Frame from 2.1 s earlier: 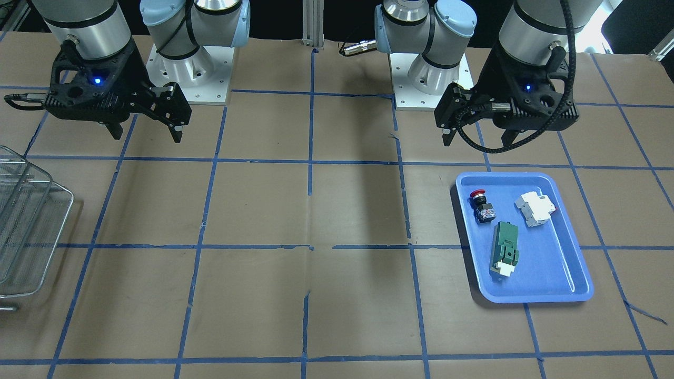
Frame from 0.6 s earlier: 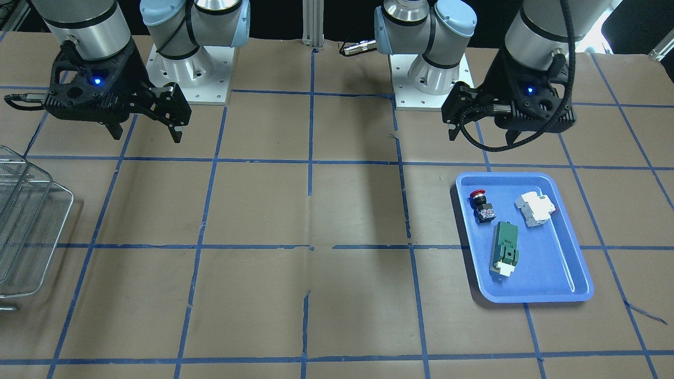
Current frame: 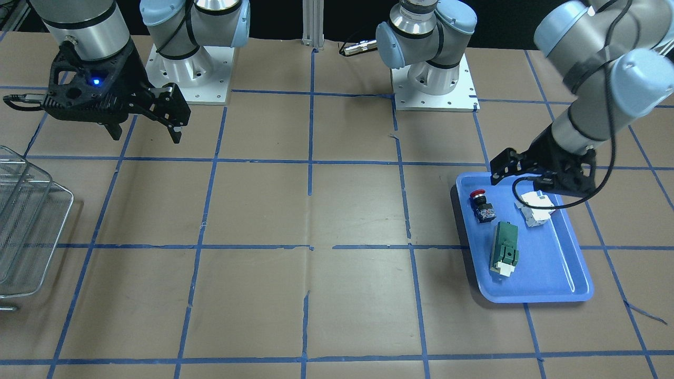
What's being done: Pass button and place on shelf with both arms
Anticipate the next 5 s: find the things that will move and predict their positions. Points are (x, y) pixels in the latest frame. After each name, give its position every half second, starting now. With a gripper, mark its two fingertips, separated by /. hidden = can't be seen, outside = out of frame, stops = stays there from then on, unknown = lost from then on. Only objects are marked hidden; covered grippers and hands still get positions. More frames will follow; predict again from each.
red-capped push button: (481, 205) (481, 205) (482, 205) (483, 206) (484, 206) (485, 207) (449, 184) (389, 147) (329, 110) (307, 101) (295, 99)
robot's left gripper: (529, 191)/(491, 187) (508, 205)/(474, 203) (501, 203)/(468, 202) (498, 204)/(466, 202) (493, 204)/(467, 203) (486, 206)/(475, 205) (477, 200)/(465, 197) (406, 159)/(393, 152) (337, 116)/(328, 105) (312, 103)/(308, 91) (303, 109)/(301, 97)
robot's right gripper: (175, 139)/(121, 135) (175, 139)/(121, 135) (175, 139)/(120, 135) (175, 139)/(120, 135) (175, 139)/(120, 135) (175, 139)/(120, 135) (170, 138)/(115, 135) (164, 131)/(105, 127) (154, 132)/(95, 130) (141, 124)/(102, 132) (191, 101)/(163, 112)

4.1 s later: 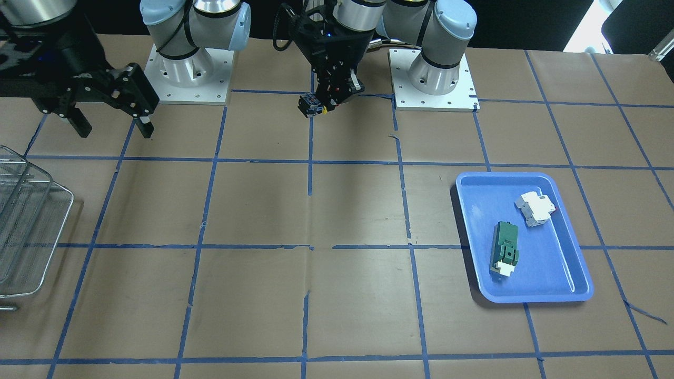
red-capped push button: (316, 102) (304, 100) (293, 99) (281, 97) stops
robot's left gripper: (328, 111)/(320, 100) (311, 103)/(307, 91) (300, 110)/(298, 97) (289, 108)/(288, 95) stops
robot's right gripper: (148, 134)/(91, 133) (148, 116)/(114, 124) (202, 99)/(175, 111) (229, 102)/(211, 123) (242, 88)/(227, 114) (252, 65)/(238, 91) (258, 69)/(245, 97) (260, 71)/(250, 100) (260, 75)/(250, 105) (261, 76)/(251, 106) (264, 81)/(257, 103)

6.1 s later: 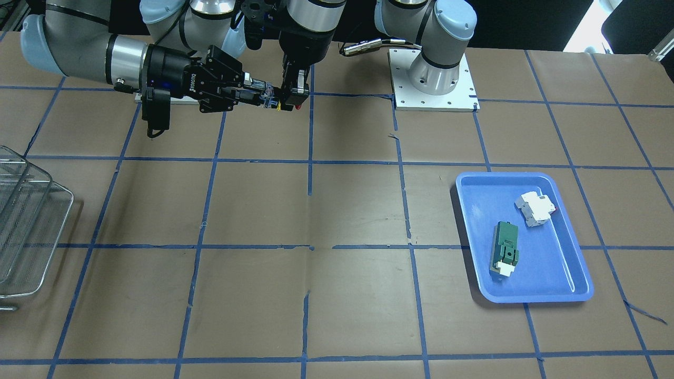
red-capped push button: (280, 97) (280, 97) (274, 99) (257, 106) (156, 140) (44, 177) hidden hidden hidden hidden hidden
robot's left gripper: (285, 108)/(285, 96) (286, 111)/(285, 95) (290, 113)/(286, 77) (324, 104)/(314, 67) (383, 112)/(355, 76) (442, 100)/(398, 76) (502, 104)/(449, 93) (497, 104)/(445, 98) (493, 104)/(441, 98) (492, 109)/(440, 103) (493, 113)/(441, 107)
robot's right gripper: (265, 89)/(261, 100) (265, 88)/(261, 100) (262, 89)/(258, 100) (221, 102)/(213, 113) (126, 137)/(111, 144) (15, 159)/outside outside outside outside outside (131, 109)/(76, 103)

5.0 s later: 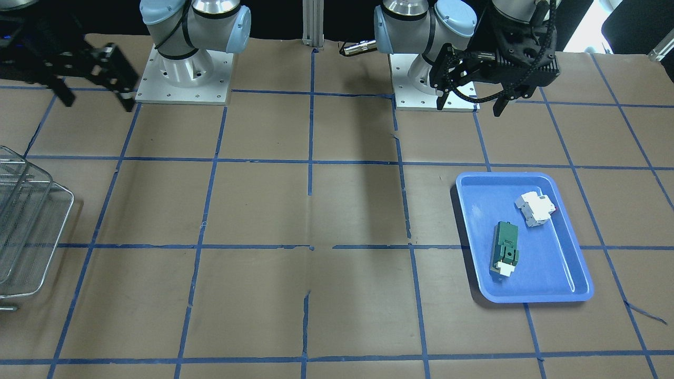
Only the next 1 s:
robot's right gripper: (122, 108)/(67, 103) (176, 123)/(122, 117) (180, 124)/(124, 121)

